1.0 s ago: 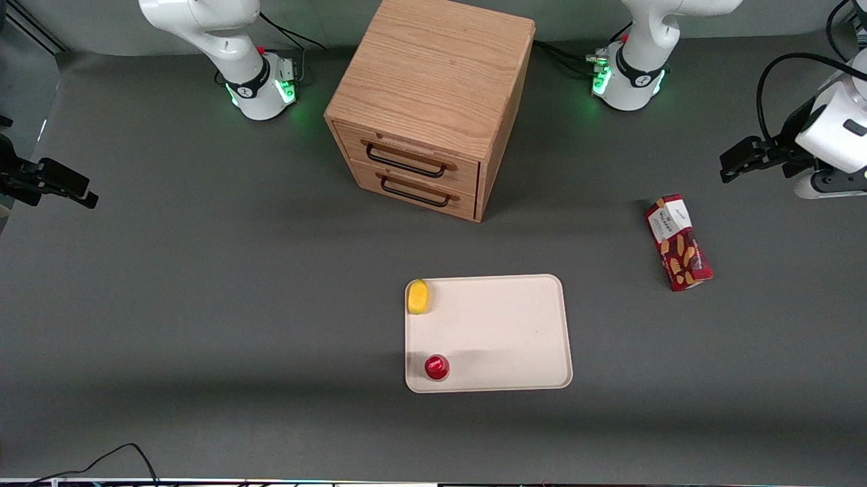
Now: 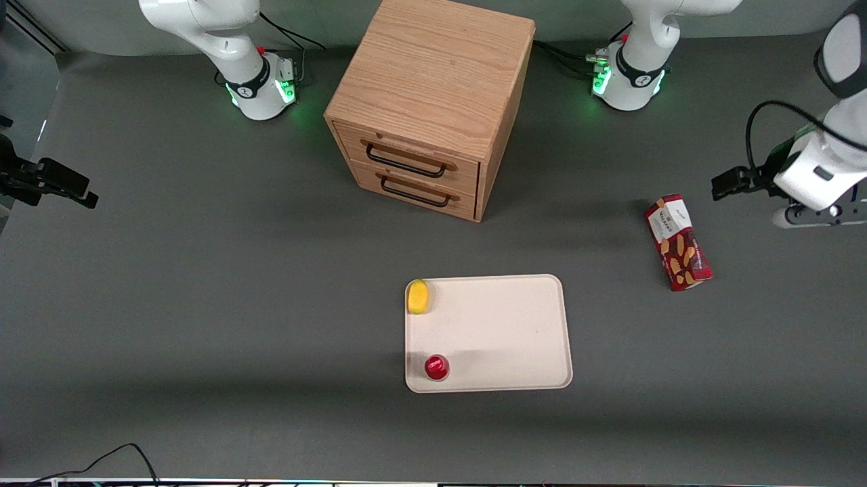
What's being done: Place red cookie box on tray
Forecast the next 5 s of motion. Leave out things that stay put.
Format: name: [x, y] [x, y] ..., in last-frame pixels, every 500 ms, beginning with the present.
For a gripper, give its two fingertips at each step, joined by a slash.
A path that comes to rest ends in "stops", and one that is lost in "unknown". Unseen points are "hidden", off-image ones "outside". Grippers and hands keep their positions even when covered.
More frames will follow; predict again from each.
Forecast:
red cookie box: [679, 242] [679, 242] [679, 242] [686, 236] [705, 218] [711, 207] [637, 235] [576, 262] [562, 284] [548, 306] [536, 325]
right gripper: [714, 185]/[715, 198] [681, 217]/[686, 226] [671, 234]/[691, 233] [674, 239]/[703, 231] [698, 222]/[727, 213] [707, 211]/[735, 202] [631, 241]/[659, 231] [567, 269]/[595, 259] [552, 290]/[579, 280] [536, 311]/[563, 301] [522, 329]/[550, 319]

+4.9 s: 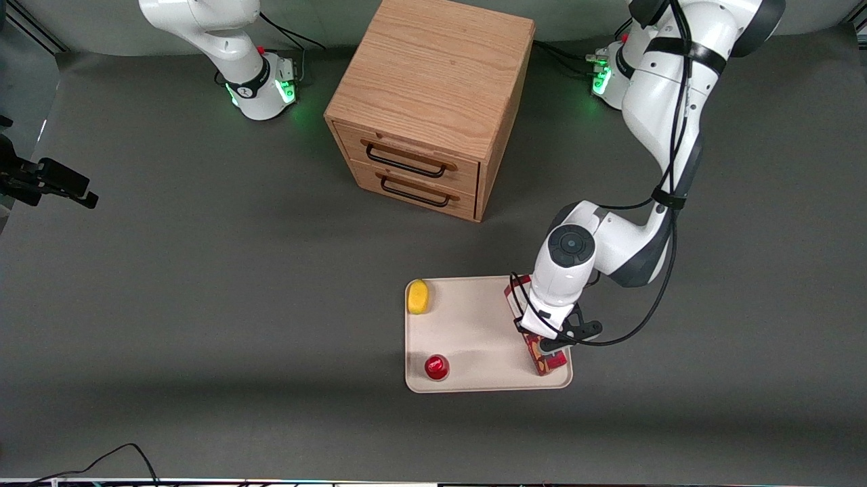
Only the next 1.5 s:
right gripper: [523, 329]/[550, 319] [519, 328]/[551, 317] [533, 304]/[564, 295] [600, 249]/[622, 242]

